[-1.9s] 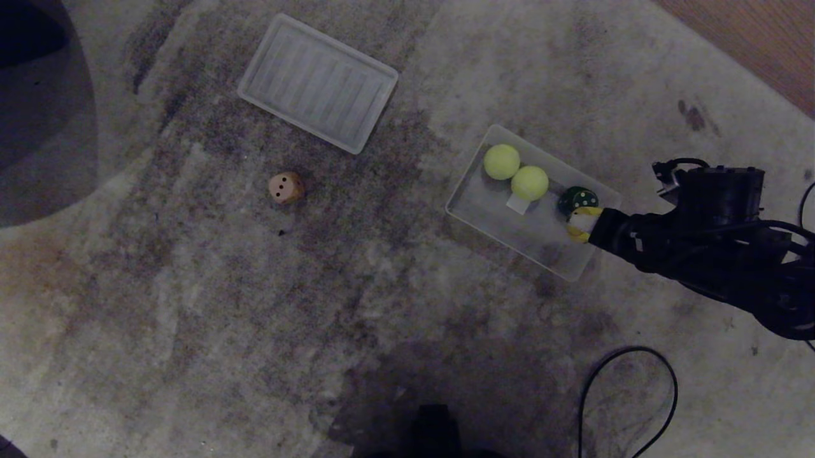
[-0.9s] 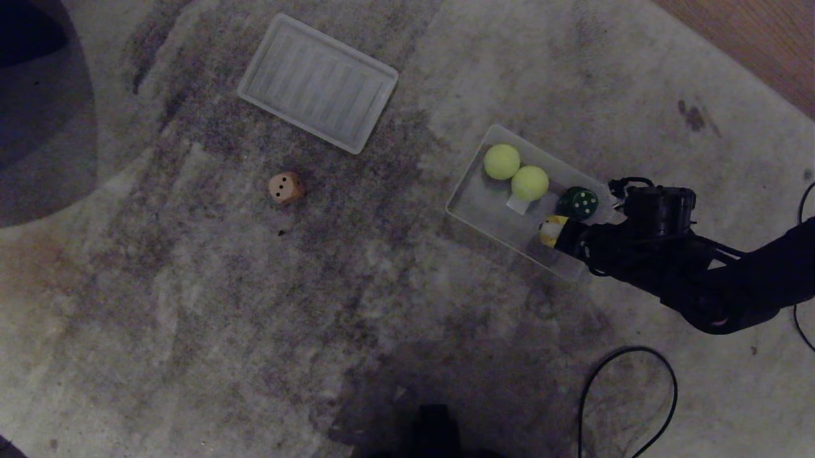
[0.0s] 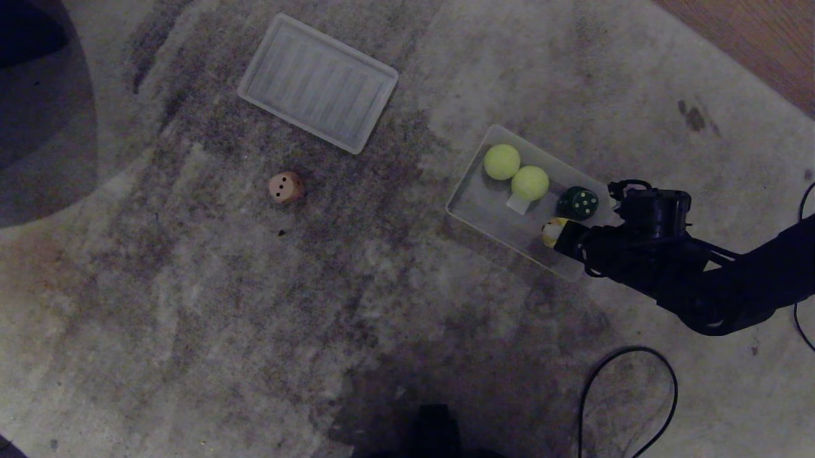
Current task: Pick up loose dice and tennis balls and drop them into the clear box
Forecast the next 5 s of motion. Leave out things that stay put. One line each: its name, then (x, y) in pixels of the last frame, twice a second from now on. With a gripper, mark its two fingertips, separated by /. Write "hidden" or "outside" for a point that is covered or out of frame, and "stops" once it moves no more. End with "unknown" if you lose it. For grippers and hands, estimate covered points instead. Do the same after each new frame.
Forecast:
yellow die: (559, 234) (550, 235) (541, 235) stops
robot's right gripper: (546, 235)/(568, 244) (542, 235)/(570, 244) (540, 229)/(578, 242) (584, 232)/(594, 235) (701, 263)/(702, 264) outside outside outside outside outside outside

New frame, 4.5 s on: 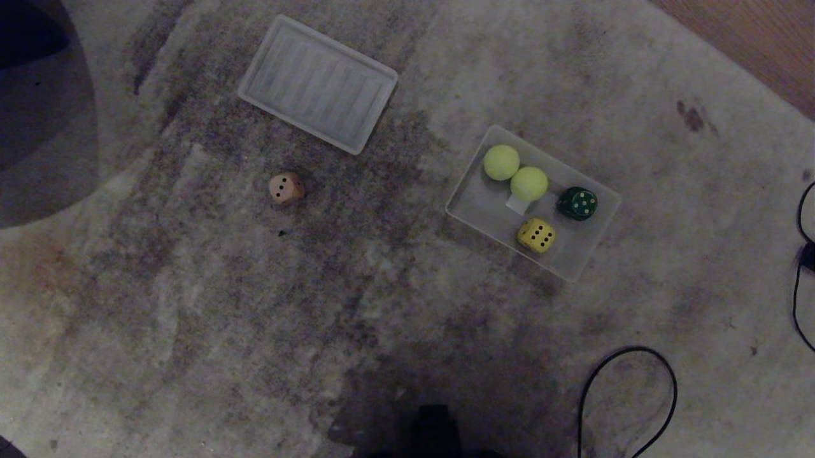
yellow die: (536, 235) (536, 235) (536, 235) (530, 244) (521, 259) (514, 274) (508, 289) (504, 304) (501, 317) (500, 322) (510, 324)
pink die: (285, 188) (285, 188) (285, 188) (293, 199) (304, 218) (313, 236) (321, 254) (326, 272) (330, 286) (331, 291) (341, 287)

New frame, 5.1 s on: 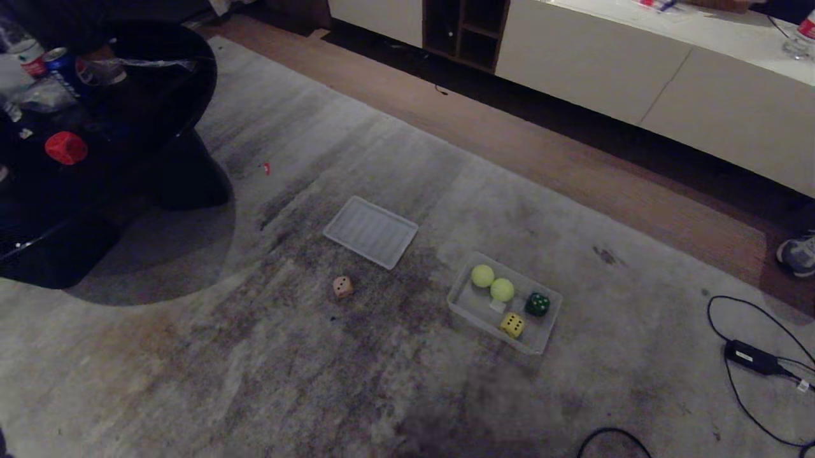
yellow die: (512, 324) (588, 359) (620, 382) (648, 404) (668, 443) hidden hidden (679, 453) (684, 441) (689, 430) (694, 422)
pink die: (343, 286) (419, 276) (450, 278) (477, 282) (490, 304) (493, 320) (494, 322) (497, 306) (502, 290) (507, 275) (512, 264)

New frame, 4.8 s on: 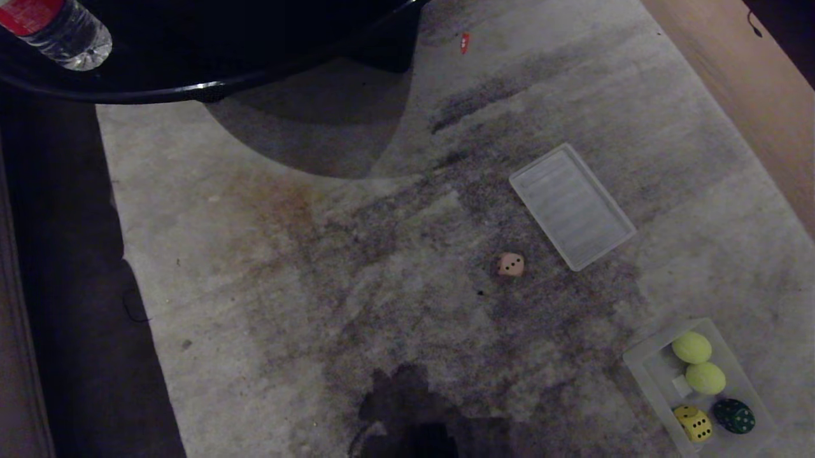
yellow die: (693, 424) (695, 419) (698, 415) (720, 413) (725, 413) (729, 413) stops
pink die: (511, 266) (513, 260) (516, 254) (539, 253) (543, 253) (548, 252) stops
robot's right gripper: outside outside outside outside outside outside outside (774, 336)/(776, 336) (625, 282)/(627, 282) (575, 298)/(584, 300) (557, 284)/(593, 289)

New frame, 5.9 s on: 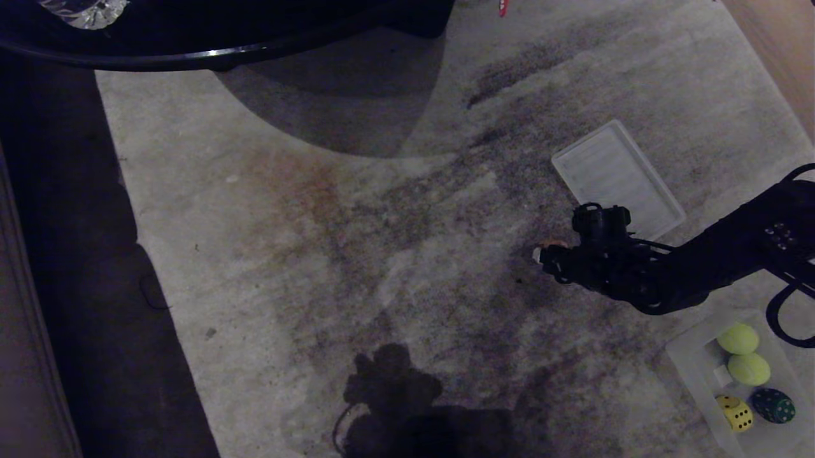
pink die: (551, 252) (552, 251) (555, 246) (594, 255) (679, 324) (784, 422) (805, 454) hidden hidden hidden hidden
robot's right gripper: (537, 259)/(583, 270) (535, 262)/(576, 271) (545, 255)/(568, 261) (571, 260)/(598, 263) (675, 326)/(713, 328) (797, 449)/outside outside outside outside stops

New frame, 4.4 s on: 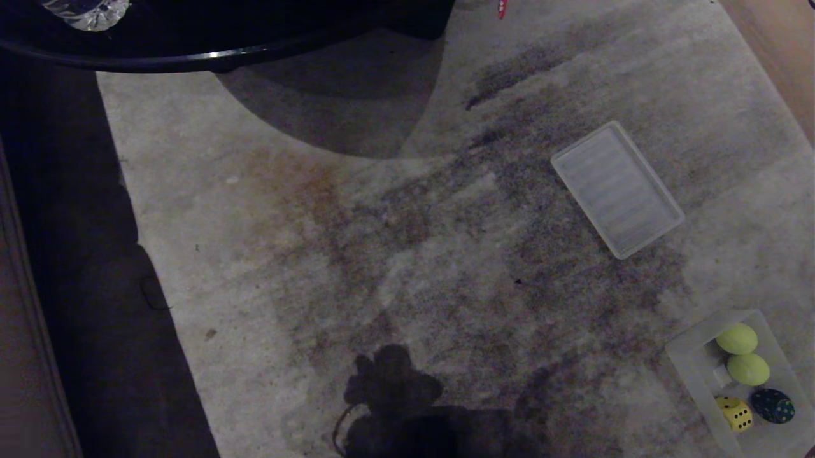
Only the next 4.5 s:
yellow die: (733, 413) (733, 413) (733, 413) (693, 366) (635, 310) (635, 310) (635, 310) (636, 322) (638, 337) (638, 337)

